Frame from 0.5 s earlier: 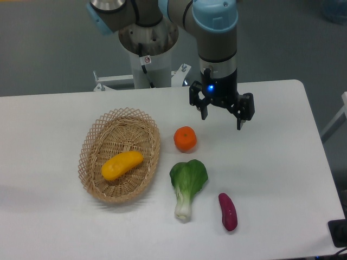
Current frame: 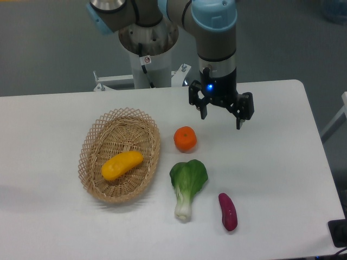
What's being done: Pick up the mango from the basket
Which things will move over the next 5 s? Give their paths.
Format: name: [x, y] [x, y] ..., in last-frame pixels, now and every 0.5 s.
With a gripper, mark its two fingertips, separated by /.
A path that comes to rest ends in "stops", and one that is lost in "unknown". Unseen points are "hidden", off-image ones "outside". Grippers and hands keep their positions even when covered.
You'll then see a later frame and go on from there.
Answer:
gripper: [239, 127]/[207, 118] [222, 125]/[189, 118] [200, 134]/[167, 127] [183, 137]/[152, 129] [163, 153]/[135, 144] [152, 158]/[126, 145] [136, 165]/[112, 149] [131, 170]/[108, 154] [129, 173]/[107, 158] [126, 172]/[114, 164] [126, 172]/[115, 165]

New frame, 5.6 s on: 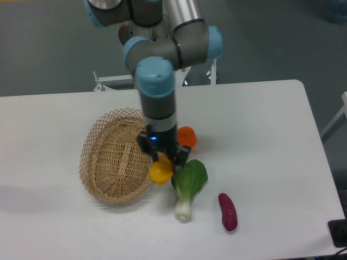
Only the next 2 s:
yellow mango: [166, 166] [209, 156] [243, 145] [251, 142] [254, 140]
gripper: [173, 171]/[159, 166] [220, 161]/[204, 156] [252, 149]/[236, 143] [261, 145]/[245, 139] [264, 144]/[248, 138]

